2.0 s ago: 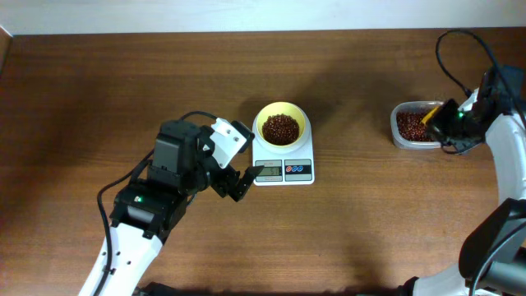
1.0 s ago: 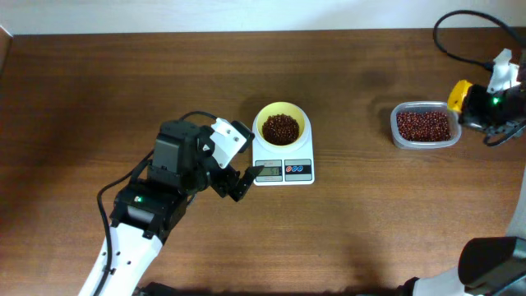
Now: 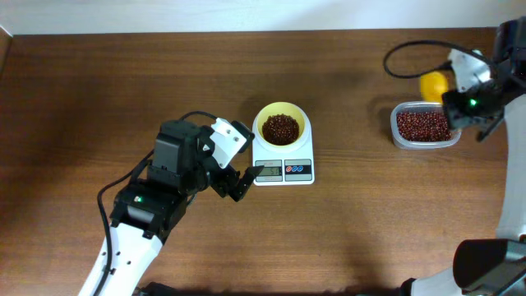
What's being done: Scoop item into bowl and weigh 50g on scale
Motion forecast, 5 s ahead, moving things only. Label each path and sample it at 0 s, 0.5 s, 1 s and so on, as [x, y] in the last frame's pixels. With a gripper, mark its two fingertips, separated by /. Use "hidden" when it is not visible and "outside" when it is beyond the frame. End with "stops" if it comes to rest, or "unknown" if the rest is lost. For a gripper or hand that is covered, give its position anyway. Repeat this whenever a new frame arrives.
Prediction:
yellow measuring scoop: [436, 90] [311, 93] [284, 111] [288, 115] [290, 117] [285, 120] [285, 118] [288, 117] [293, 119] [293, 122] [289, 128]
robot's right gripper: [448, 113]/[448, 113] [335, 112]/[335, 112] [309, 124]/[309, 124] [318, 124]/[318, 124] [311, 127]/[311, 127] [306, 133]/[306, 133] [309, 130]/[309, 130] [308, 132]/[308, 132] [309, 135]/[309, 135] [315, 134]/[316, 133] [315, 136]/[315, 136]

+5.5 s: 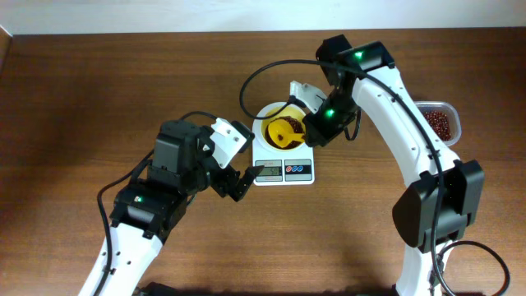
yellow measuring scoop: [285, 133] [313, 108] [367, 94] [432, 109] [445, 117] [432, 108] [430, 114] [421, 128] [423, 137] stops
robot's right gripper: [310, 143]/[310, 143] [327, 128]/[328, 128] [377, 113]/[378, 113] [449, 125]/[449, 125] [464, 129]/[464, 129] [442, 122]/[442, 122] [432, 122]/[432, 123] [403, 122]/[428, 148] [425, 139]/[466, 157] [447, 97]/[495, 105] [427, 124]/[476, 128]

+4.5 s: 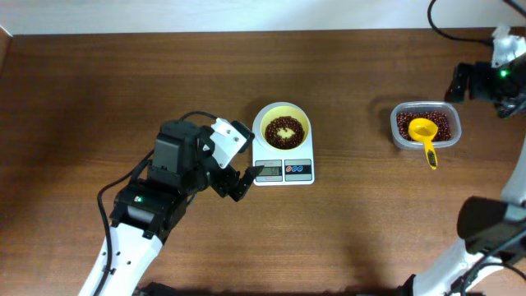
robot's left gripper: [230, 138]/[261, 167] [230, 138]/[261, 167] [230, 138]/[261, 167] [230, 138]/[261, 167] [230, 138]/[261, 167] [230, 138]/[261, 167] [230, 138]/[261, 167] [224, 146]/[259, 167] [255, 182]/[294, 181] [252, 183]/[291, 178] [252, 183]/[291, 178]
robot's right gripper: [447, 97]/[495, 105] [427, 124]/[476, 128] [442, 127]/[495, 128] stops

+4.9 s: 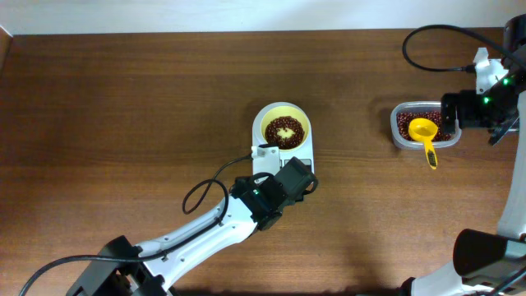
robot's left gripper: [252, 183]/[291, 178] [252, 183]/[291, 179] [222, 177]/[261, 173] [166, 166]/[204, 163] [151, 178]/[190, 175] [155, 179]/[197, 182] stops
robot's right gripper: [443, 127]/[496, 128] [443, 127]/[496, 128] [443, 127]/[496, 128] [443, 127]/[496, 128] [443, 127]/[496, 128] [443, 127]/[496, 128] [443, 127]/[496, 128] [443, 127]/[496, 128] [436, 75]/[489, 74] [404, 90]/[454, 80] [381, 150]/[427, 139]

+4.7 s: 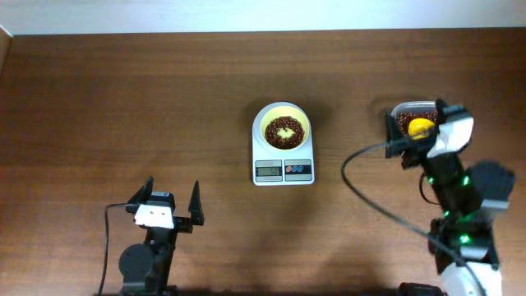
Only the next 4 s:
robot's right gripper: [389, 114]/[436, 101] [377, 164]/[421, 154] [383, 175]/[426, 173] [385, 177]/[427, 178] stops

